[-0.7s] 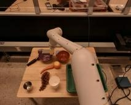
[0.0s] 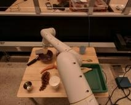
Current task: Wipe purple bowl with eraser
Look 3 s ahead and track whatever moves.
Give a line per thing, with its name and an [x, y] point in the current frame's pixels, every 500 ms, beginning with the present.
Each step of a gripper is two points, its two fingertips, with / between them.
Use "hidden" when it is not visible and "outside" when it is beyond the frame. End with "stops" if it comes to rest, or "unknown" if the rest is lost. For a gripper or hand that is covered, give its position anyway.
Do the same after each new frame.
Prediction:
gray rectangular eraser: [41, 51] [41, 56] [44, 57] [44, 54] [43, 54] [42, 54] [41, 54]
robot's right gripper: [44, 52]/[44, 49] [45, 56]/[44, 54] [47, 57]/[47, 54] [48, 53]/[48, 51] [49, 51]/[49, 49] [45, 51]/[44, 49] [45, 54]/[44, 52]

